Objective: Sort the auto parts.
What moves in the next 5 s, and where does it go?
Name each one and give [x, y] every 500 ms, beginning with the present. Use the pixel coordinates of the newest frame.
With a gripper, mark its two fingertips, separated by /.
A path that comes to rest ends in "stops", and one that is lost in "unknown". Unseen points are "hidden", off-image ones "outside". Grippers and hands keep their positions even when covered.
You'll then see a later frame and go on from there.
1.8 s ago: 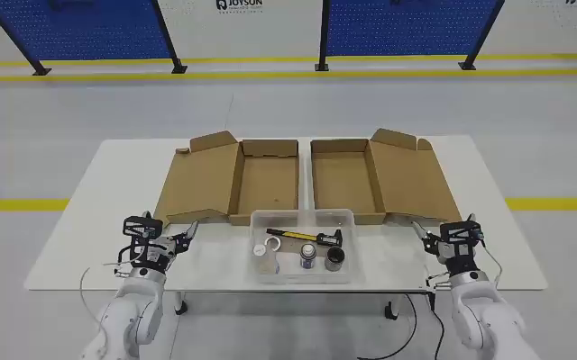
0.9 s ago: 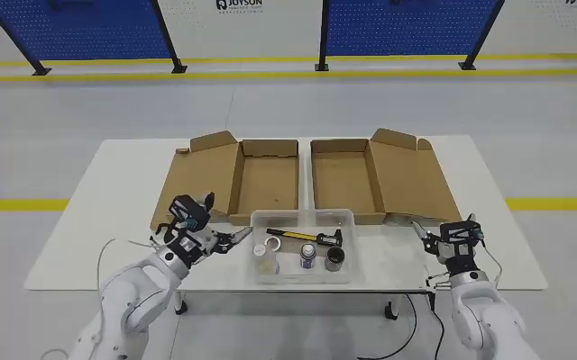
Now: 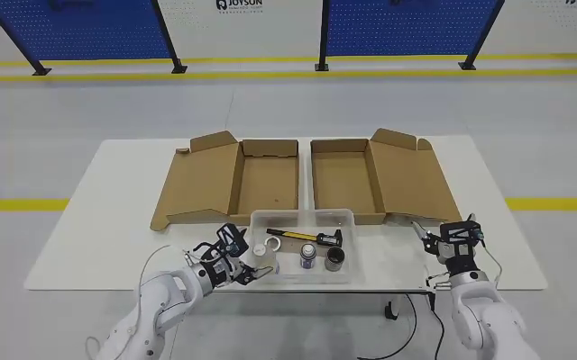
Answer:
clear plastic bottle with white cap: [264, 259] [264, 259] [265, 258] [266, 258] [266, 256] [269, 254] [273, 251] [273, 247] [272, 236] [273, 199] [272, 175]
robot's left gripper: [242, 228]/[272, 272] [250, 233]/[278, 276] [251, 234]/[279, 276] [255, 231]/[283, 273] [261, 234]/[283, 268] [266, 238]/[283, 265] [267, 235]/[285, 262] [266, 216]/[285, 245] [265, 218]/[283, 250] [258, 177]/[285, 202] [258, 158]/[287, 174]

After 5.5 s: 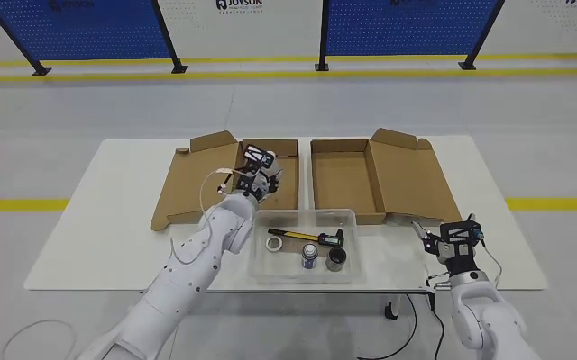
clear plastic bottle with white cap: [270, 173] [266, 173] [263, 173] [260, 175] [255, 178] stops
robot's left gripper: [255, 158]/[283, 172] [252, 156]/[279, 168] [252, 155]/[279, 166] [250, 154]/[276, 164] [245, 158]/[273, 170] [238, 149]/[279, 166] [227, 137]/[273, 155] [229, 172]/[273, 206] [276, 221]/[307, 270] [299, 219]/[331, 266] [296, 222]/[327, 264]

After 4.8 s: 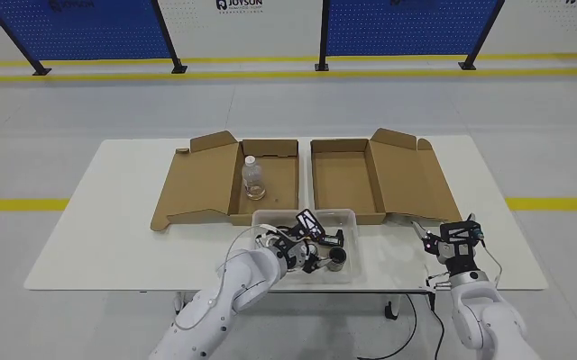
small dark blue can: [309, 256] [309, 256] [309, 256] [305, 245] [301, 235] [297, 225] [284, 211] [271, 197] [262, 191] [256, 192] [251, 198]
robot's left gripper: [299, 220]/[331, 263] [293, 224]/[323, 265] [297, 231]/[320, 262] [304, 237]/[317, 256] [307, 234]/[319, 250] [294, 214]/[308, 229] [277, 216]/[290, 232] [265, 189]/[281, 202] [259, 178]/[274, 188] [248, 180]/[264, 189] [246, 187]/[261, 197]

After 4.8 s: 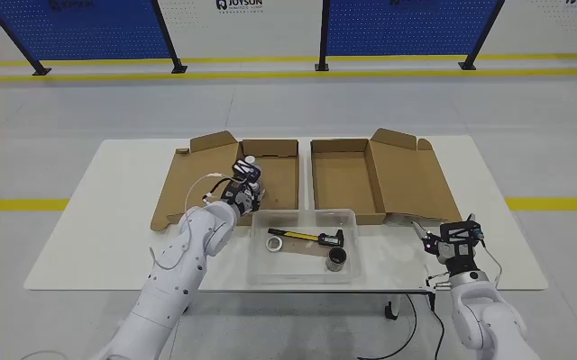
robot's left gripper: [247, 185]/[262, 194] [246, 190]/[260, 199] [242, 190]/[260, 200] [236, 180]/[266, 197] [258, 186]/[296, 216] [284, 208]/[319, 249] [292, 207]/[328, 249] [328, 219]/[360, 261] [327, 222]/[353, 255] [322, 229]/[343, 256] [319, 234]/[340, 260]

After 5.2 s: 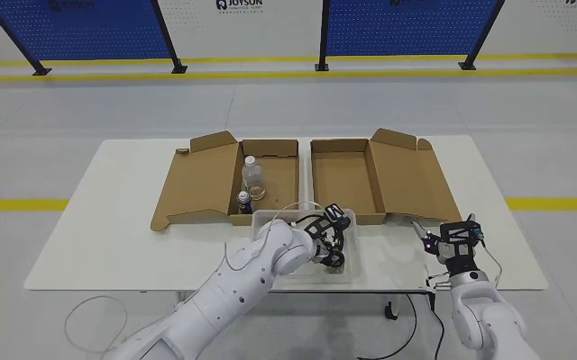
black cylindrical part: [335, 261] [335, 261] [335, 261] [339, 255] [345, 248] [338, 236] [326, 220] [300, 195] [290, 196] [286, 198] [282, 200]
robot's left gripper: [318, 235]/[339, 261] [323, 242]/[336, 261] [330, 249]/[335, 255] [333, 246]/[334, 247] [338, 239]/[339, 241] [337, 248]/[338, 249] [317, 207]/[319, 208] [293, 189]/[294, 189] [284, 188]/[286, 189] [277, 193]/[278, 194] [276, 197]/[277, 197]

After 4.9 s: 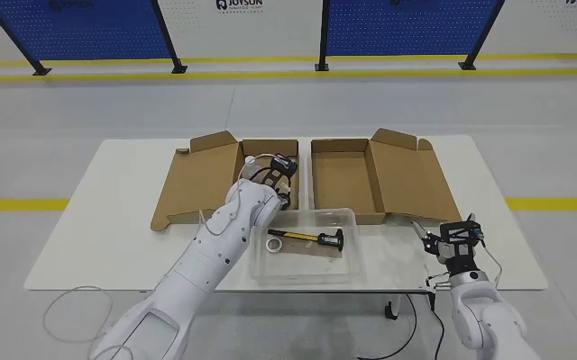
robot's left gripper: [277, 197]/[278, 197] [270, 193]/[284, 202] [268, 177]/[300, 197] [255, 173]/[304, 192] [192, 203]/[252, 208] [154, 225]/[217, 219] stops
robot's right gripper: [418, 220]/[478, 216] [418, 220]/[478, 216] [418, 220]/[478, 216] [418, 220]/[478, 216] [418, 220]/[478, 216] [416, 218]/[475, 212] [346, 221]/[399, 199] [309, 240]/[354, 212] [307, 239]/[352, 211] [299, 226]/[348, 207] [289, 229]/[335, 210]

